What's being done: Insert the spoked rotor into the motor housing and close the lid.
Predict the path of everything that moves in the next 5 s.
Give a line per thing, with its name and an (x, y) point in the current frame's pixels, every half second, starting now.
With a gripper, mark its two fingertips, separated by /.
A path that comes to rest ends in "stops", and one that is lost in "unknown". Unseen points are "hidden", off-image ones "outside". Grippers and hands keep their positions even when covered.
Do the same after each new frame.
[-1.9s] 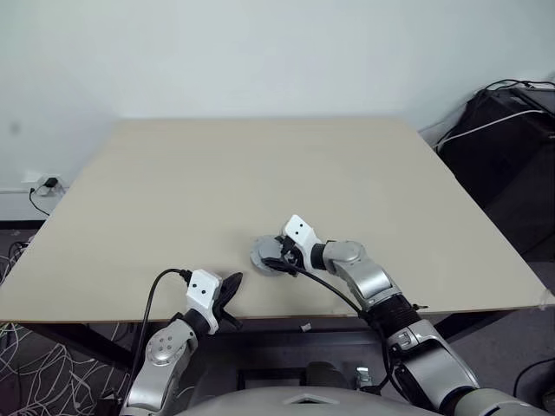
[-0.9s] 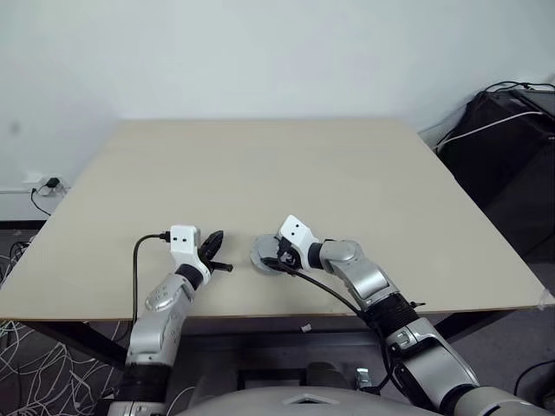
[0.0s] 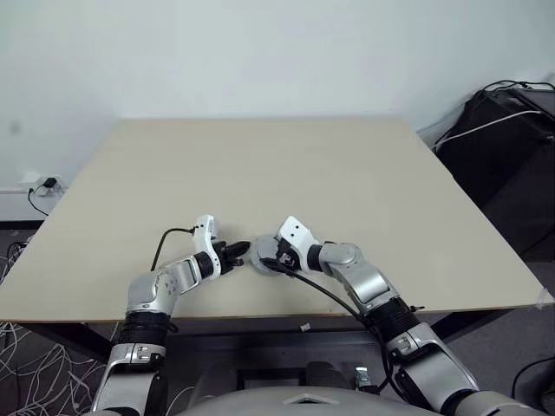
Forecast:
left gripper: (245, 254)/(251, 244) (256, 257)/(259, 246) (258, 255)/(262, 246) (259, 255)/(263, 245) (258, 255)/(262, 245) (257, 255)/(261, 245) (256, 255)/(259, 245) (252, 255)/(256, 245) (252, 255)/(256, 246) (252, 257)/(257, 247) (236, 245)/(239, 233)
right gripper: (259, 259)/(274, 237) (260, 260)/(276, 238) (278, 251)/(299, 232) (288, 254)/(312, 249) (285, 250)/(297, 256) (278, 248)/(286, 259) (271, 247)/(280, 259) (269, 247)/(278, 258) (274, 254)/(281, 262) stops

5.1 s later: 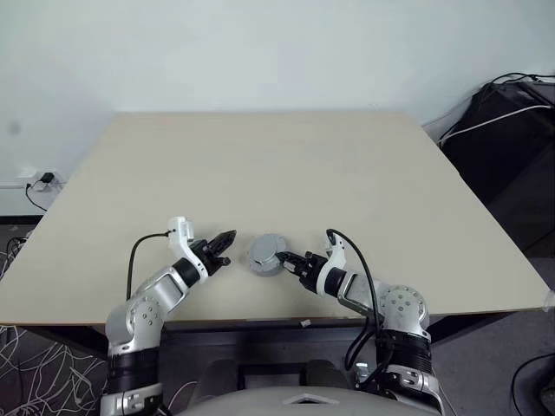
grey round motor housing with lid: (268, 255) (266, 241) (255, 242) (240, 250) (233, 252) (222, 248) (211, 244) (199, 226) (206, 218) (205, 221) (206, 226)
left gripper: (232, 243)/(236, 231) (230, 259)/(233, 248) (232, 261)/(235, 249) (238, 258)/(241, 246) (238, 257)/(241, 248) (228, 252)/(230, 243) (217, 247)/(219, 238) (206, 229)/(208, 220) (213, 219)/(214, 211) (214, 221)/(215, 208) (216, 228)/(218, 212)
right gripper: (275, 254)/(282, 263) (276, 240)/(281, 250) (266, 241)/(272, 252) (253, 248)/(260, 260) (246, 250)/(254, 263) (258, 248)/(265, 259) (270, 246)/(276, 256) (285, 253)/(310, 235) (284, 262)/(310, 243) stops

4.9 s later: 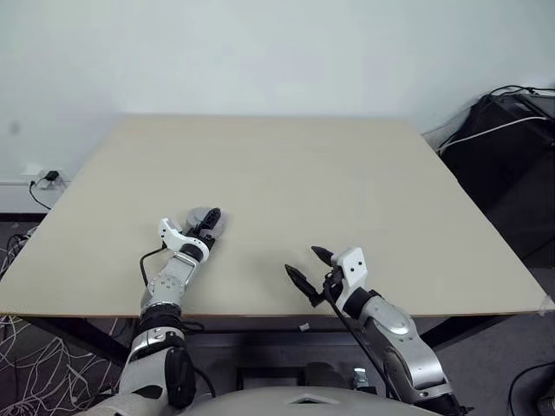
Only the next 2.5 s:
left gripper: (216, 224)/(219, 208) (215, 243)/(217, 229) (224, 273)/(232, 264) (215, 257)/(246, 271) (204, 253)/(238, 264) (199, 249)/(235, 257)
right gripper: (284, 264)/(310, 246) (284, 263)/(310, 245) (283, 263)/(309, 246) (288, 268)/(316, 250) (308, 257)/(341, 243) (312, 262)/(344, 249)

